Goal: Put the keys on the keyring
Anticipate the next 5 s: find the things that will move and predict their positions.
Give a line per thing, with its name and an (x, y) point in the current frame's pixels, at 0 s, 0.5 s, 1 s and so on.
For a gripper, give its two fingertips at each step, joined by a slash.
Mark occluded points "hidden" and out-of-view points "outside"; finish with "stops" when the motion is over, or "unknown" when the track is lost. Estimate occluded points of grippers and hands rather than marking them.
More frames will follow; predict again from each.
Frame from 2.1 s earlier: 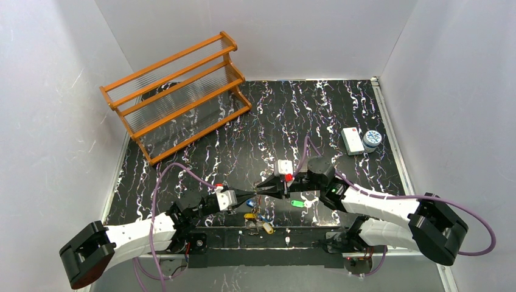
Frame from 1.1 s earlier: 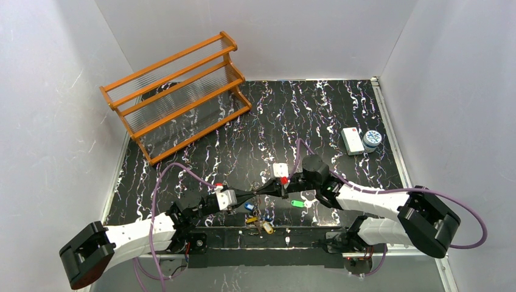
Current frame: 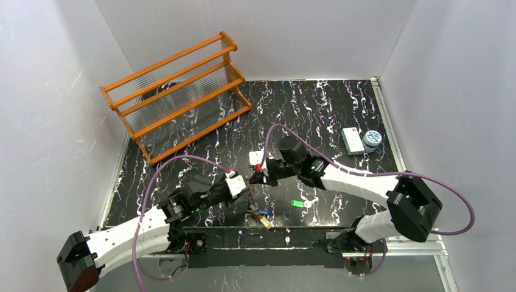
robot's right gripper: (249, 182)/(249, 182) (245, 185)/(245, 185) (245, 186)/(245, 186) (245, 186)/(245, 186) (246, 189)/(245, 186) (260, 193)/(258, 184) (256, 195)/(254, 185) (252, 189)/(251, 182) stops

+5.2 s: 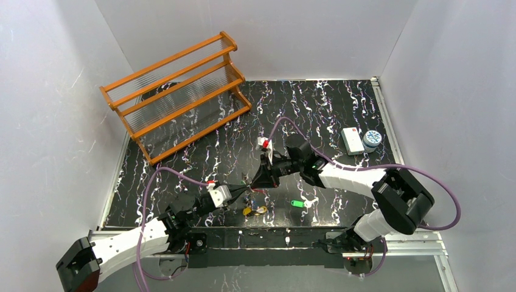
robot's left gripper: (248, 184)/(249, 186) (249, 184)/(250, 186) (249, 183)/(250, 184) (250, 183)/(251, 185) (250, 183)/(250, 185) (250, 184)/(250, 185) (250, 184)/(251, 185) (248, 181)/(251, 186) (234, 167)/(246, 182) (211, 162)/(235, 174) (204, 175)/(229, 178)
robot's right gripper: (249, 186)/(249, 186) (251, 188)/(252, 179) (258, 187)/(259, 179) (255, 190)/(255, 185) (253, 190)/(252, 185) (252, 187)/(251, 184) (250, 190)/(249, 184) (250, 186)/(250, 186) (255, 179)/(255, 179) (259, 177)/(259, 177) (246, 170)/(255, 152)

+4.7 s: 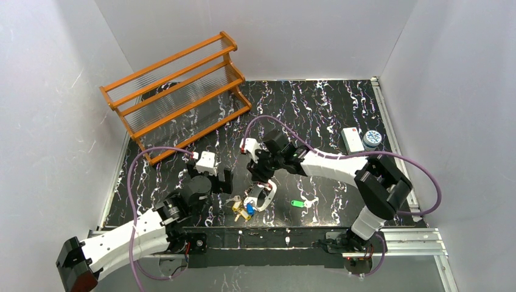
robot's left gripper: (206, 166)/(231, 173) (207, 179)/(231, 183) (214, 179)/(237, 180) (221, 185)/(238, 183) (229, 190)/(242, 187) (247, 198)/(257, 198) (243, 192)/(255, 191) (243, 188)/(250, 186) (252, 188)/(258, 189) (238, 185)/(246, 186) (248, 186)/(254, 186)
robot's right gripper: (252, 179)/(255, 170) (254, 164)/(266, 150) (269, 167)/(281, 155) (265, 166)/(278, 157) (262, 189)/(271, 185) (257, 189)/(265, 185) (259, 183)/(269, 178) (263, 188)/(271, 185) (264, 190)/(267, 188) stops

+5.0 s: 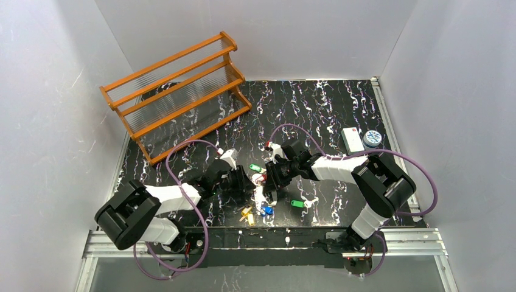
robot's left gripper: (249, 185)/(254, 186) (245, 177)/(250, 178) (242, 184)/(247, 185) (238, 182)/(244, 183) (237, 184)/(243, 184) (235, 180)/(241, 181) (233, 185)/(239, 185) (238, 189)/(243, 189) stops
robot's right gripper: (264, 190)/(267, 189) (263, 189)/(267, 187) (258, 184)/(262, 183) (253, 187)/(258, 186) (255, 187)/(255, 187) (255, 186)/(255, 186) (257, 186)/(263, 182) (260, 192)/(265, 190) (256, 193)/(263, 191) (250, 192)/(258, 190) (255, 193)/(257, 192)

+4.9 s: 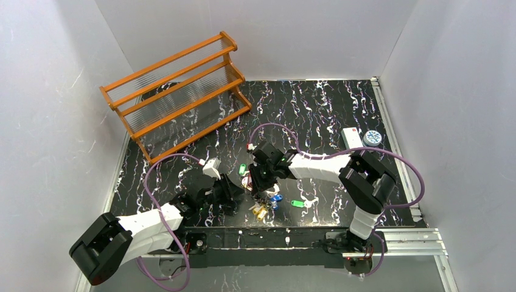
keyring with coloured-tag keys: (261, 190) (262, 190) (262, 183) (262, 180) (260, 191) (259, 202) (259, 209) stops
robot's left gripper: (237, 190)/(242, 190) (236, 190)/(241, 190) (234, 173)/(240, 175) (234, 163)/(240, 167) (236, 169)/(241, 174) (241, 179)/(245, 184) (254, 193)/(256, 200) (260, 201)/(261, 208) (264, 204)/(264, 207) (262, 202)/(263, 203) (258, 199)/(258, 201)
robot's right gripper: (253, 193)/(257, 192) (257, 191)/(257, 191) (262, 169)/(262, 169) (268, 164)/(268, 164) (258, 207)/(258, 207) (260, 205)/(260, 205) (266, 203)/(266, 203) (265, 206)/(265, 206) (263, 206)/(263, 206) (261, 204)/(265, 184) (264, 194)/(271, 172)

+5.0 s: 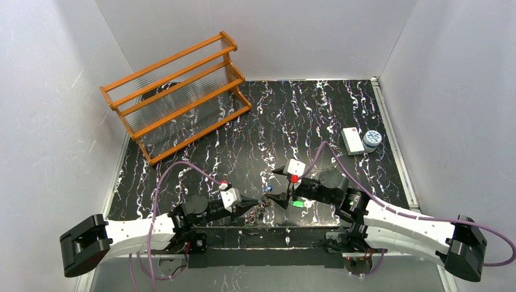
robot's left gripper: (258, 199)/(258, 201) (258, 198)/(258, 199) (255, 193)/(256, 194) (263, 196)/(263, 197) (264, 199)/(264, 201) (265, 196)/(266, 198) (265, 196)/(266, 198) (265, 195)/(266, 197) (261, 184)/(264, 190) (257, 188)/(260, 194) (259, 205)/(261, 209)
robot's right gripper: (264, 194)/(271, 172) (267, 194)/(270, 185) (270, 195)/(274, 182) (273, 194)/(277, 182) (273, 201)/(274, 191) (269, 204)/(268, 198) (266, 200)/(266, 196) (265, 198)/(265, 197) (265, 197)/(265, 197) (264, 204)/(264, 204) (260, 199)/(260, 199)

